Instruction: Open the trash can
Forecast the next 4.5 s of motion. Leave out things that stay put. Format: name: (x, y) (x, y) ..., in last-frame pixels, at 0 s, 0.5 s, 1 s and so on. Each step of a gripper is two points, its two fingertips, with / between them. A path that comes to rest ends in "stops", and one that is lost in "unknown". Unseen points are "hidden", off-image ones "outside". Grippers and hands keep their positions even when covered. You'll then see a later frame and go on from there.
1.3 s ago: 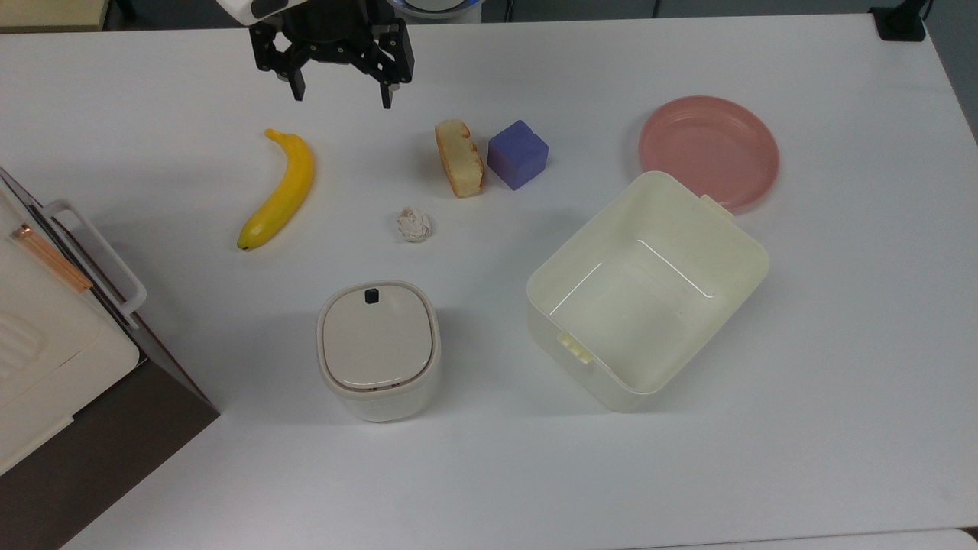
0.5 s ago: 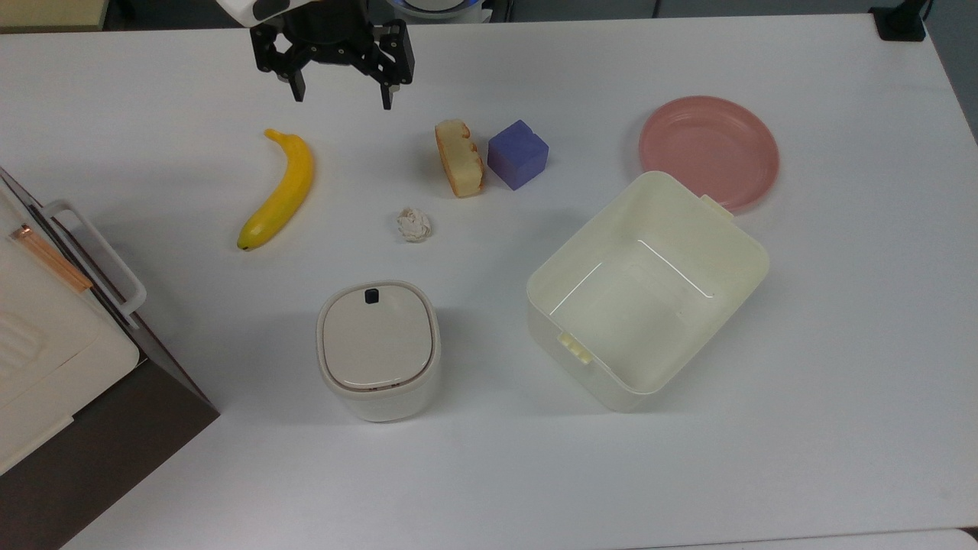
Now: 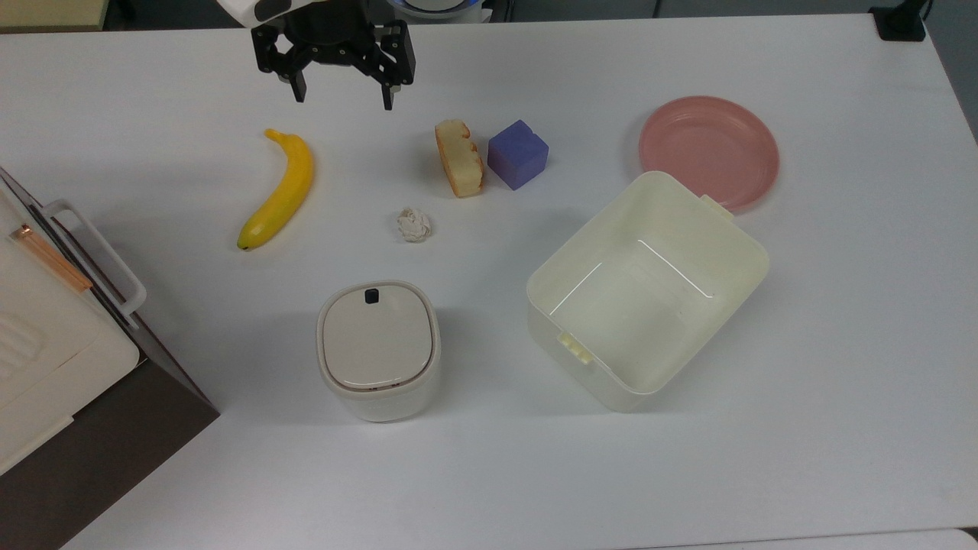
gripper: (307, 100)/(386, 106) (308, 101)/(388, 107) (312, 103)/(391, 109) (312, 106)/(391, 111) (322, 122)/(385, 126) (357, 175)/(358, 175) (362, 255)/(363, 255) (379, 334)/(380, 334) (361, 318)/(363, 319) (324, 168)/(376, 173)

